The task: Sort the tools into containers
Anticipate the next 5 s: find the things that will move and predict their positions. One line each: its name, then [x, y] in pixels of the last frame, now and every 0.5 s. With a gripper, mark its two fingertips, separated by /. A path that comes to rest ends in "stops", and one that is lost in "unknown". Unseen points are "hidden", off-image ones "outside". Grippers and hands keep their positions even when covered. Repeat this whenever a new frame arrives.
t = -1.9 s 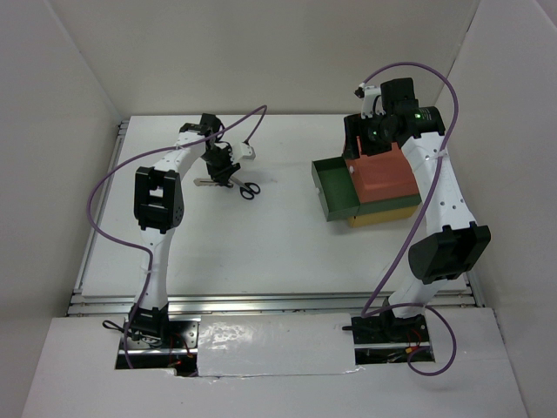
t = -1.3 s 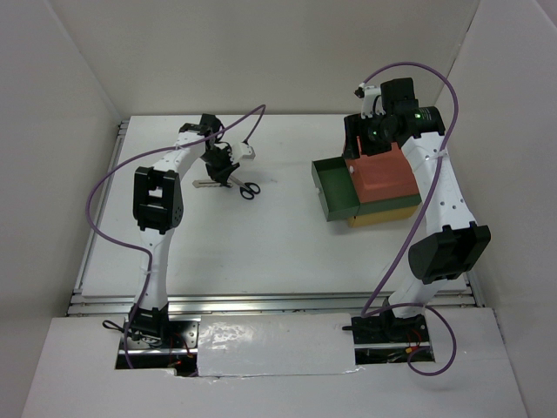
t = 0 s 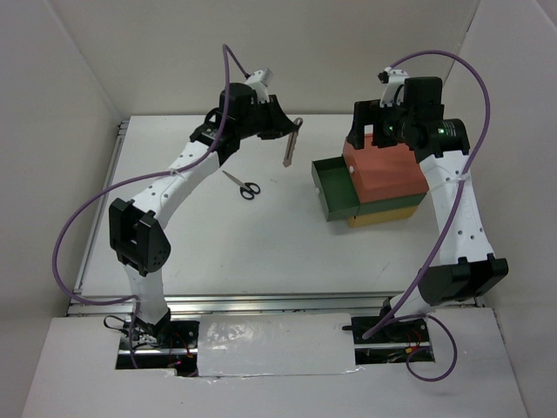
beige utility knife: [292, 142] [339, 169] [338, 170] [332, 187] [328, 188] [328, 188] [329, 188] [336, 186] [343, 185] hidden hidden
green drawer: [350, 186] [350, 186] [350, 186] [350, 186] [350, 186] [350, 186] [351, 186] [359, 185] [370, 183] [379, 182] [379, 182]
robot's left gripper: [293, 127]/[296, 127] [339, 154]/[342, 153] [336, 157]/[339, 156] [331, 161]/[342, 158] [300, 133]/[302, 132] [291, 189]/[293, 189] [308, 183]/[310, 183] [322, 183]/[325, 183] [337, 177]/[340, 177] [346, 177]/[350, 176] [318, 180]/[327, 177]
robot's right gripper: [349, 138]/[379, 134] [355, 143]/[384, 140] [357, 144]/[386, 142] [357, 144]/[385, 142] [360, 144]/[387, 141] [357, 152]/[376, 149] [349, 161]/[372, 156] [349, 161]/[372, 156] [347, 161]/[368, 156] [346, 161]/[366, 156] [344, 161]/[364, 158]

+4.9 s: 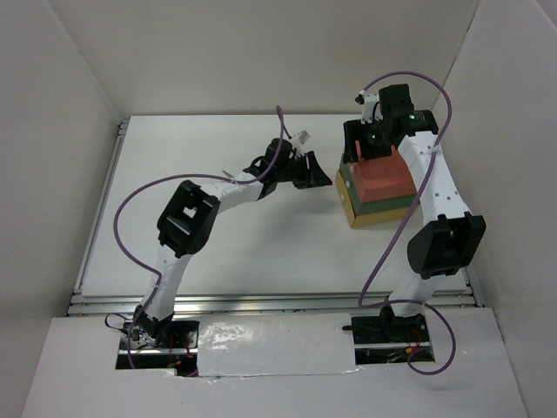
red drawer: [384, 167] [384, 167] [384, 167] [384, 167] [384, 167] [384, 167] [383, 167] [371, 169] [356, 171] [351, 172] [349, 172]
robot's left gripper: [324, 183]/[331, 181] [324, 166]/[332, 161] [343, 171]/[347, 166] [345, 172]/[350, 168] [348, 173]/[352, 168] [352, 169]/[355, 165] [351, 169]/[353, 167] [335, 171]/[337, 169] [316, 174]/[318, 172] [310, 177]/[316, 173] [262, 163]/[273, 162]

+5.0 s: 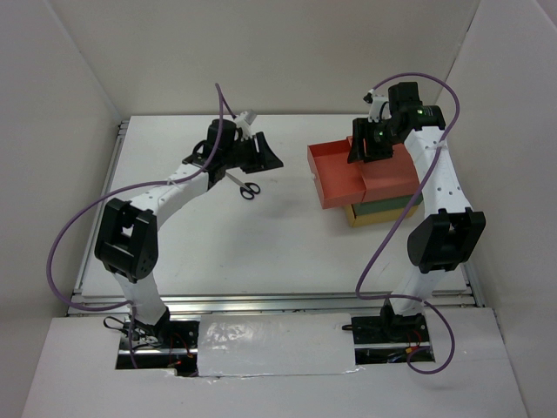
black-handled scissors: [244, 185] [244, 185] [244, 185] [244, 186] [243, 186] [243, 183] [244, 152] [260, 142] [273, 149] [294, 146] [333, 154]
robot's left gripper: [272, 166]/[282, 164] [232, 192]/[242, 192] [242, 190]/[251, 189] [240, 192]/[248, 191] [238, 194]/[245, 194] [240, 194]/[241, 194] [235, 154]/[235, 154] [251, 152]/[252, 152] [263, 161]/[264, 161] [244, 156]/[270, 158] [220, 146]/[247, 146]
robot's right gripper: [350, 161]/[365, 160] [351, 159]/[369, 159] [351, 159]/[370, 159] [351, 159]/[370, 158] [349, 159]/[369, 158] [349, 150]/[374, 147] [339, 128]/[361, 123] [273, 150]/[288, 148] [265, 155]/[272, 154] [283, 150]/[284, 150] [338, 159]/[340, 159]

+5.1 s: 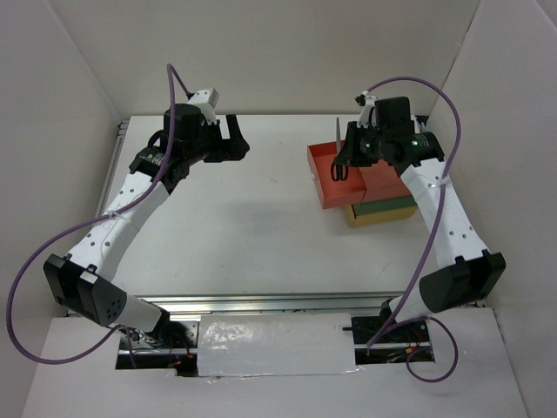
black-handled scissors: [339, 155] [335, 164] [335, 168] [335, 176] [333, 181] [332, 181] [335, 181] [344, 179] [358, 177] hidden hidden
red drawer: [349, 172] [349, 172] [349, 172] [349, 172] [349, 172] [349, 172] [352, 172] [361, 170] [375, 168] [383, 167] [386, 166]
robot's left gripper: [220, 146]/[247, 145] [218, 150]/[244, 149] [219, 151]/[244, 149] [221, 148]/[246, 145] [228, 146]/[250, 143] [275, 175]/[298, 176] [289, 168]/[314, 168] [301, 168]/[324, 166] [321, 168]/[341, 166] [333, 166]/[351, 164] [338, 166]/[355, 164]
robot's right gripper: [338, 160]/[340, 160] [334, 168]/[336, 169] [334, 171]/[336, 171] [330, 172]/[341, 177] [326, 157]/[336, 160] [363, 145]/[364, 145] [369, 157]/[377, 156] [361, 159]/[382, 155] stops

